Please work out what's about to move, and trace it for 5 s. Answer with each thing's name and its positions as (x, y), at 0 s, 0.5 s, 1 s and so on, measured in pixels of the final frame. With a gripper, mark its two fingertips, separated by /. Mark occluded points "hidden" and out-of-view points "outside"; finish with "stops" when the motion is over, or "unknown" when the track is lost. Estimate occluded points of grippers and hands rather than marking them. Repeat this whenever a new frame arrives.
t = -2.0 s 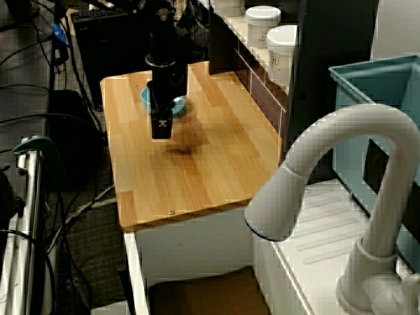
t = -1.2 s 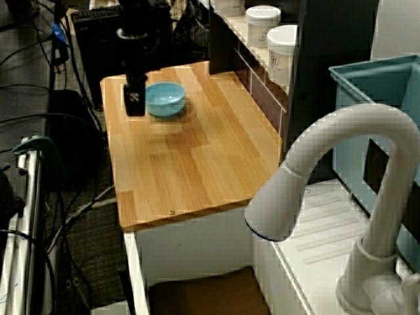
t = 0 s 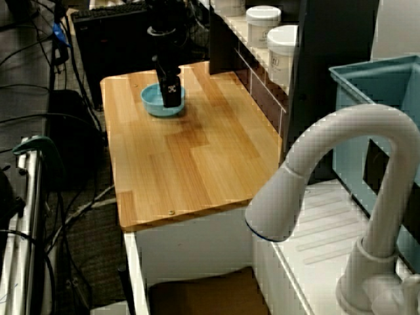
light blue bowl: (163, 100) (163, 100) (166, 102) (176, 113) (185, 126) (194, 139) (198, 153) (196, 158) stops
black robot gripper: (173, 106)/(167, 89) (173, 116)/(169, 97) (176, 130)/(172, 109) (185, 144)/(180, 122) (196, 158)/(190, 134) (206, 174)/(199, 148) (208, 193)/(200, 164) (203, 192)/(197, 164) (196, 160)/(189, 135) (188, 137)/(182, 114) (188, 133)/(182, 111)

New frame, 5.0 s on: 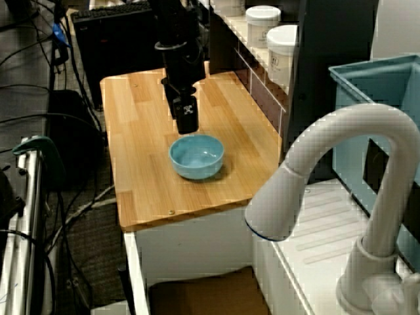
light blue bowl: (196, 158) (196, 158) (194, 154) (188, 142) (182, 131) (178, 122) (178, 122) (178, 122) (178, 122) (175, 119) (175, 110)
black robot gripper: (188, 133)/(182, 111) (196, 150)/(189, 126) (193, 146)/(186, 123) (184, 129)/(177, 109) (174, 113)/(169, 94) (166, 99)/(161, 82) (164, 101)/(159, 84) (169, 105)/(164, 87) (180, 123)/(174, 103) (173, 122)/(167, 102) (173, 113)/(167, 94)

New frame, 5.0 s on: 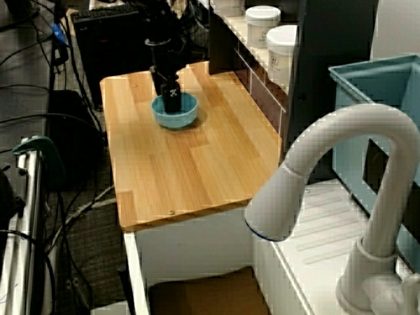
light blue bowl: (175, 110) (176, 98) (170, 93) (166, 88) stops
black robot gripper: (173, 113)/(167, 94) (175, 102)/(169, 85) (169, 91)/(164, 76) (163, 84)/(159, 69) (161, 81)/(158, 67) (159, 80)/(156, 65) (161, 79)/(158, 65) (166, 79)/(163, 65) (165, 76)/(162, 62) (165, 80)/(163, 66) (164, 91)/(161, 75)

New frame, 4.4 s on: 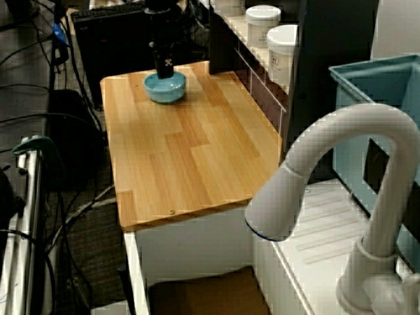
light blue bowl: (165, 87) (165, 89) (165, 91) (169, 98) (176, 109) (182, 120) (184, 135) (186, 149) (185, 154) stops
black robot gripper: (165, 78)/(163, 64) (164, 88)/(162, 74) (163, 99)/(161, 83) (167, 110)/(164, 93) (174, 122)/(171, 104) (181, 135)/(177, 115) (182, 151)/(178, 129) (183, 167)/(180, 143) (182, 171)/(178, 147) (181, 167)/(178, 143) (183, 158)/(178, 135)

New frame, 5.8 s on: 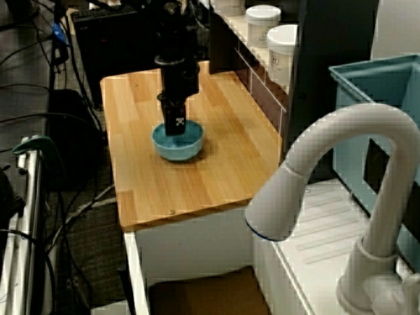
light blue bowl: (177, 140) (169, 129) (167, 123) (164, 117) (162, 116) (158, 112) (155, 104) (162, 96) (165, 94) (173, 94) (185, 95)
black robot gripper: (175, 135)/(171, 114) (166, 120)/(163, 101) (162, 120)/(159, 101) (159, 121)/(156, 102) (158, 121)/(155, 102) (155, 116)/(153, 97) (156, 109)/(153, 91) (162, 101)/(159, 85) (166, 98)/(163, 82) (175, 99)/(172, 83) (187, 101)/(184, 85)

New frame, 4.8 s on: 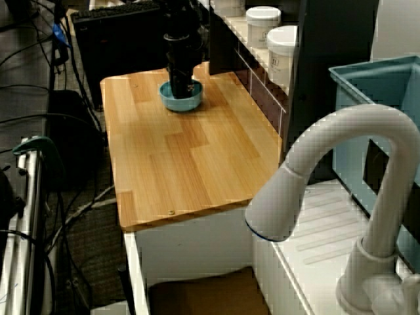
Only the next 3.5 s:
light blue bowl: (181, 95) (187, 96) (177, 98) (157, 103) (142, 106) (140, 111) (152, 125) (156, 135)
black robot gripper: (183, 101)/(180, 85) (189, 102)/(186, 85) (175, 104)/(172, 88) (153, 109)/(151, 92) (139, 113)/(137, 95) (137, 119)/(136, 100) (150, 134)/(148, 113) (153, 148)/(151, 125)

